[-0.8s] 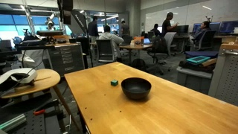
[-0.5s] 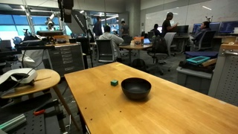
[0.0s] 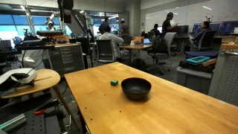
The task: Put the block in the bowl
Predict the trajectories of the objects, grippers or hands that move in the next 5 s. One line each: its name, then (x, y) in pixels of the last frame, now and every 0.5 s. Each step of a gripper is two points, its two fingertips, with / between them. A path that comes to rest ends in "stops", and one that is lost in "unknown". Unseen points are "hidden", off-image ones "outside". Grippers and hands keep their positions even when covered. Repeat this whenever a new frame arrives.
gripper: (68, 23)/(64, 22) (68, 26)/(64, 25) (81, 38)/(73, 37) (96, 49)/(87, 46) (105, 56)/(97, 53) (110, 65)/(101, 61) (113, 72)/(103, 70) (117, 76)/(106, 74) (118, 80)/(108, 77) (116, 82)/(106, 80) (117, 85)/(107, 82)

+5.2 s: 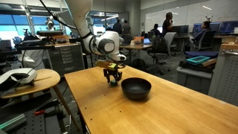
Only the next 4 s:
green block: (114, 83) (113, 80) (117, 74) (127, 70) (134, 75) (135, 83) (135, 89) (134, 93) (134, 93)
gripper: (116, 85)/(109, 82) (116, 82)/(111, 81) (119, 75)/(114, 74) (131, 71)/(125, 70) (139, 77)/(133, 75) (138, 87)/(132, 85) (138, 94)/(131, 89) (144, 90)/(134, 83) (142, 84)/(132, 78)

